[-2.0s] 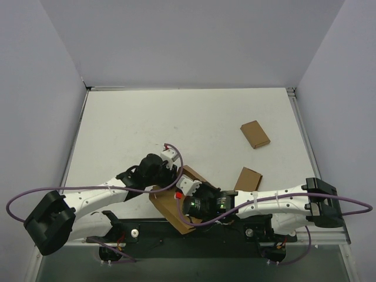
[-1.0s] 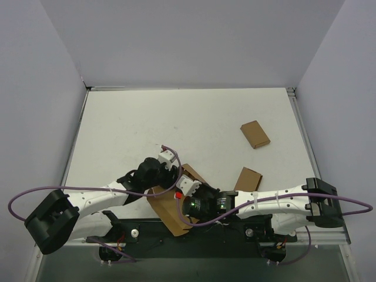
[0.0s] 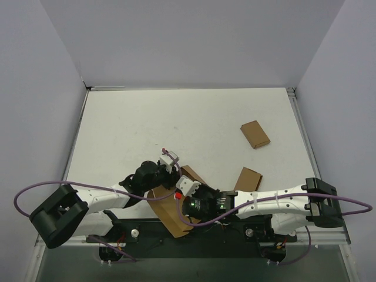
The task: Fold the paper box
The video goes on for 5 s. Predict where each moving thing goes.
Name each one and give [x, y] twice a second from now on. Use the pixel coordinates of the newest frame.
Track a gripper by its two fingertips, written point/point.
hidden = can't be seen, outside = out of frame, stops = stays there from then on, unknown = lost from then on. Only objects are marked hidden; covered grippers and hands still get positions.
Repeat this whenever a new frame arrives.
robot's left gripper: [179, 173]/[182, 175] [181, 173]/[182, 173] [182, 173]/[182, 174] [177, 176]/[185, 180] [172, 176]/[184, 183] [166, 161]/[179, 164] [174, 165]/[185, 167] [177, 164]/[186, 166] [176, 170]/[182, 171] [178, 170]/[181, 171] [172, 166]/[183, 169]
robot's right gripper: [203, 187]/[205, 184] [204, 186]/[206, 184] [205, 185]/[207, 183] [204, 187]/[208, 183] [198, 193]/[212, 179] [200, 181]/[217, 174] [204, 182]/[217, 179] [206, 185]/[215, 183] [207, 187]/[213, 186] [207, 188]/[214, 186] [205, 187]/[221, 185]

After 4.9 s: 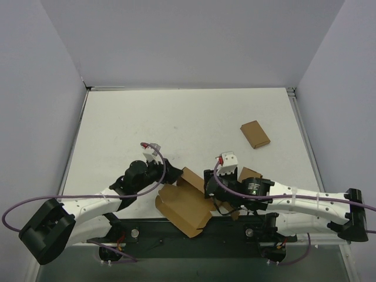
open brown cardboard box: [186, 201] [187, 201] [187, 200] [193, 198] [185, 196] [175, 182] [174, 180] stops
robot's left gripper: [172, 168]/[182, 170] [173, 167]/[184, 170] [174, 167]/[184, 171] [173, 168]/[183, 172] [162, 169]/[173, 171] [148, 171]/[161, 170] [142, 166]/[155, 163] [147, 163]/[158, 160] [145, 161]/[156, 159] [148, 160]/[156, 159] [150, 160]/[157, 158]
robot's right gripper: [205, 186]/[221, 184] [206, 196]/[221, 199] [207, 196]/[221, 201] [210, 185]/[222, 191] [200, 178]/[207, 181] [187, 161]/[189, 162] [187, 158]/[190, 160] [187, 159]/[197, 162] [198, 170]/[203, 171] [200, 169]/[203, 169] [196, 168]/[198, 168]

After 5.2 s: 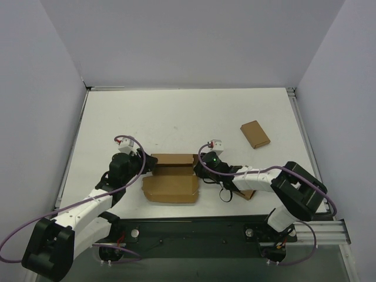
open brown cardboard box: [171, 179] [170, 179] [170, 179] [170, 179] [168, 180] [165, 182] [161, 185] [157, 187] [155, 188] stops
robot's left gripper: [150, 160]/[157, 158] [149, 159]/[156, 158] [148, 159]/[155, 158] [148, 159]/[155, 158] [148, 159]/[155, 158] [148, 159]/[155, 158] [148, 159]/[155, 158] [149, 159]/[156, 158] [150, 159]/[156, 158] [144, 153]/[156, 152] [141, 158]/[155, 157]
robot's right gripper: [194, 169]/[197, 169] [193, 170]/[196, 171] [207, 163]/[217, 165] [211, 159]/[223, 161] [200, 165]/[210, 166] [191, 171]/[201, 171] [189, 182]/[201, 176] [186, 189]/[197, 179] [182, 195]/[196, 182] [192, 196]/[208, 186] [185, 201]/[201, 195]

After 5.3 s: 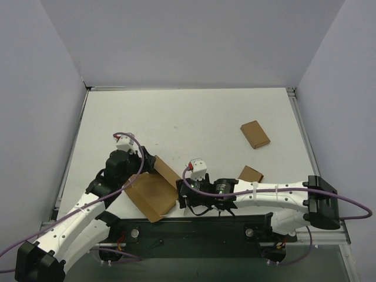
open brown cardboard box: [154, 188] [157, 186] [171, 174] [175, 170] [174, 169] [174, 166] [174, 165] [175, 165] [176, 164] [177, 162] [175, 161]
robot's left gripper: [141, 158]/[155, 157] [143, 157]/[158, 158] [160, 160]/[172, 165] [174, 180]/[186, 187] [181, 182]/[193, 189] [182, 180]/[191, 184] [183, 178]/[187, 180] [185, 177]/[185, 177] [189, 175]/[189, 175] [189, 172]/[189, 172] [189, 172]/[189, 172]
robot's right gripper: [180, 199]/[197, 195] [193, 192]/[196, 191] [203, 175]/[205, 174] [207, 167]/[209, 166] [207, 167]/[210, 166] [207, 167]/[209, 166] [208, 167]/[210, 166] [208, 166]/[210, 165] [213, 161]/[225, 160] [213, 172]/[224, 170] [201, 165]/[212, 162]

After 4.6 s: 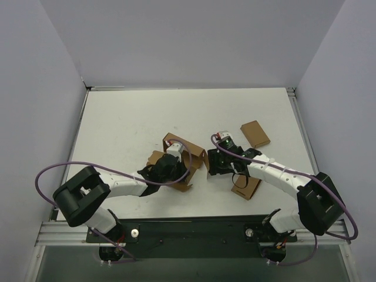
open brown cardboard box: [177, 162] [175, 161] [172, 160] [170, 160] [168, 160] [175, 159] stops
robot's right gripper: [210, 171]/[221, 169] [200, 164]/[211, 161] [196, 161]/[209, 157] [192, 161]/[205, 156] [189, 162]/[203, 156] [193, 166]/[207, 160] [193, 164]/[208, 158] [191, 161]/[206, 155] [192, 154]/[208, 151] stops

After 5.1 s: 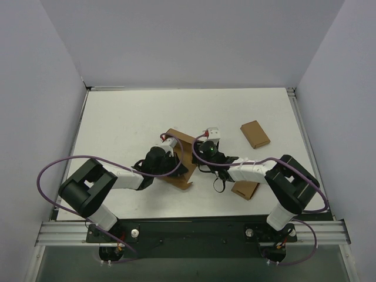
open brown cardboard box: [176, 159] [181, 162] [183, 170] [183, 172] [182, 174] [182, 175] [183, 174] [184, 174] stops
robot's left gripper: [187, 170]/[187, 170] [188, 169]/[189, 170] [172, 155]/[180, 155] [158, 156]/[169, 155] [157, 163]/[167, 161] [156, 158]/[166, 156] [161, 156]/[167, 155] [165, 155]/[166, 154] stops
robot's right gripper: [194, 153]/[205, 153] [200, 155]/[206, 155] [202, 155]/[206, 155] [201, 157]/[204, 156] [201, 158]/[204, 158] [202, 159]/[205, 158] [203, 159]/[206, 159] [207, 159]/[210, 159] [207, 162]/[218, 163] [197, 173]/[218, 170] [212, 155]/[227, 158]

